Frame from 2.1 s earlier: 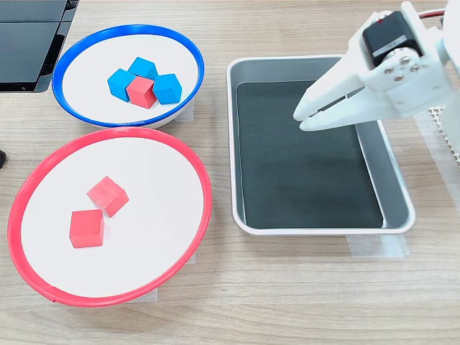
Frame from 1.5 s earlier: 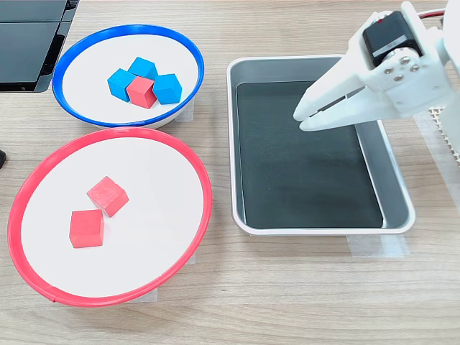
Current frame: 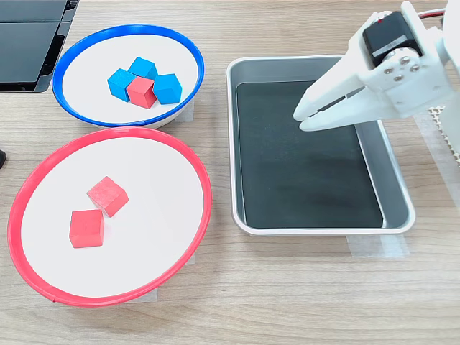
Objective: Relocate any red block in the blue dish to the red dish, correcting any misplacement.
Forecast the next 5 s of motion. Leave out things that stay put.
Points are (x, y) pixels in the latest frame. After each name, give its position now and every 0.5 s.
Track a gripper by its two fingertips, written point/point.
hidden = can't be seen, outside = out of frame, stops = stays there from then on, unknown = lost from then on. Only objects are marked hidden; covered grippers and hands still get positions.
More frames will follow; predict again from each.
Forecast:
red block: (142, 92) (142, 92) (142, 92) (142, 92) (142, 92) (142, 92) (141, 92) (140, 93) (141, 93) (141, 95) (139, 128)
blue block: (167, 88) (167, 88) (167, 88) (167, 88) (167, 88) (167, 88) (167, 89) (164, 95) (164, 96) (163, 97) hidden
white robot gripper: (295, 118)/(301, 128) (289, 113)/(294, 122) (250, 92)/(251, 98) (189, 59)/(184, 63) (153, 47)/(140, 51) (151, 65)/(132, 77) (152, 71)/(131, 86) (149, 84)/(134, 102) (148, 86)/(133, 104) (147, 87)/(132, 105) (145, 120)/(128, 139)

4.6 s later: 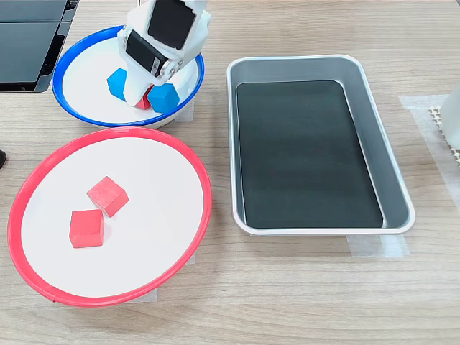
red block: (141, 95) (139, 136) (137, 177) (136, 211) (136, 215) (137, 219) stops
white robot gripper: (147, 88)/(132, 105) (144, 128)/(128, 147) (141, 168)/(124, 189) (139, 195)/(120, 216) (136, 166)/(118, 181) (134, 138)/(116, 145) (149, 104)/(136, 109) (226, 68)/(234, 80) (271, 97)/(277, 108) (290, 111)/(295, 122) (290, 113)/(296, 124)

